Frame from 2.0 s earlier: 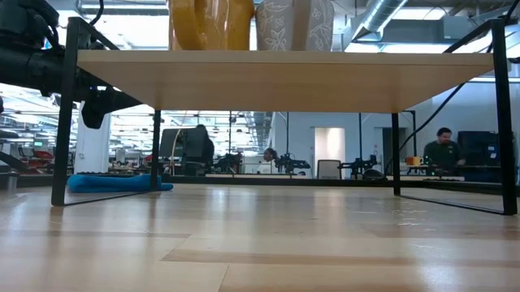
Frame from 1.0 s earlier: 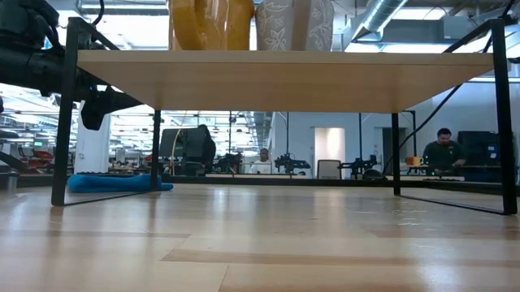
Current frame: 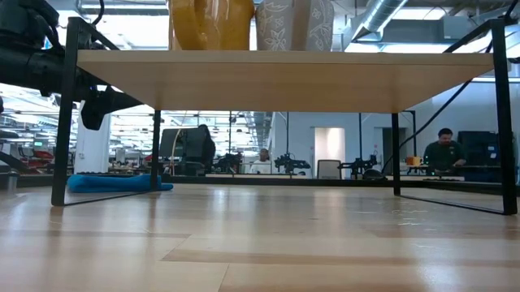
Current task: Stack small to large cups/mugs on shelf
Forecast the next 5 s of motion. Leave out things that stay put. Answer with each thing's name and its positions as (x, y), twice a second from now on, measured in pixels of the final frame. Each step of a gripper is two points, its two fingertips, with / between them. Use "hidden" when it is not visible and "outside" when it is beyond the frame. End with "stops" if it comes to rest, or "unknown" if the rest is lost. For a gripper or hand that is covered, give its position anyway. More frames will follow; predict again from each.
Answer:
black glossy mug: hidden (494, 6) (413, 1) (381, 3) (381, 8) (386, 14) (387, 18) (380, 22) (379, 24) (381, 25) (383, 26)
robot's right gripper: outside outside outside outside outside outside outside outside (434, 14)/(447, 15) (424, 22)/(435, 23) (414, 31)/(430, 33)

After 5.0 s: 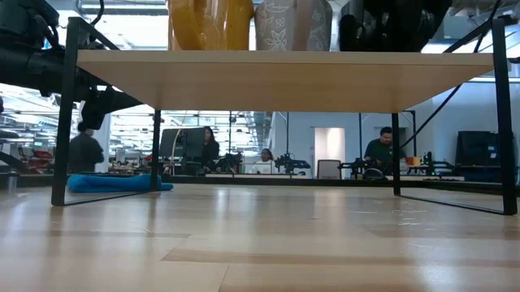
robot's right gripper: (414, 31)/(430, 33) (420, 33)/(440, 34) (422, 33)/(440, 34) (421, 33)/(440, 34) (419, 32)/(438, 34) (419, 32)/(437, 34) (400, 36)/(418, 38) (399, 36)/(418, 39) (391, 35)/(424, 40) (392, 18)/(425, 24) (389, 5)/(422, 11)

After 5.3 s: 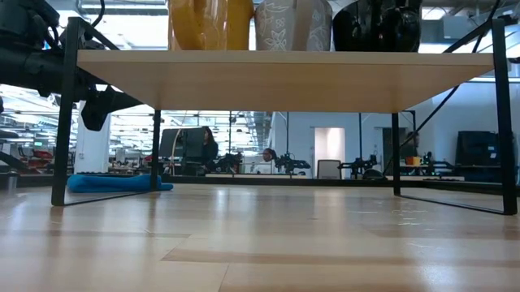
robot's left gripper: (145, 100)/(144, 84) (145, 100)/(144, 84) (144, 100)/(144, 84) (145, 100)/(145, 81) (147, 93)/(148, 76) (145, 86)/(148, 75) (142, 89)/(148, 82) (138, 94)/(145, 87) (136, 95)/(143, 89) (132, 106)/(141, 100) (132, 110)/(141, 104)
robot's right gripper: outside/(417, 2) outside outside outside outside outside (410, 7)/(407, 23) (399, 39)/(396, 53) (409, 48)/(405, 62) (406, 63)/(402, 75) (405, 66)/(402, 77)

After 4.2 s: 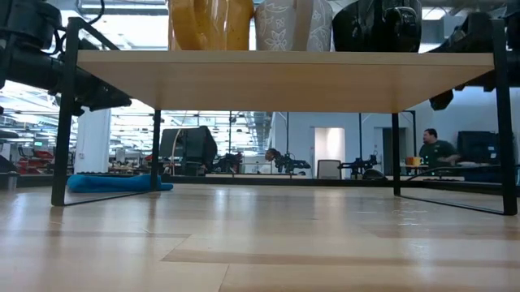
robot's left gripper: (133, 102)/(141, 96) (132, 110)/(140, 104) (132, 110)/(141, 104) (132, 110)/(140, 105) (132, 109)/(141, 103) (118, 113)/(128, 109) (124, 104)/(133, 98) stops
robot's right gripper: (407, 60)/(402, 73) (405, 65)/(402, 77) (404, 70)/(401, 81) (404, 72)/(401, 83) (404, 73)/(401, 83) (404, 76)/(401, 87) stops

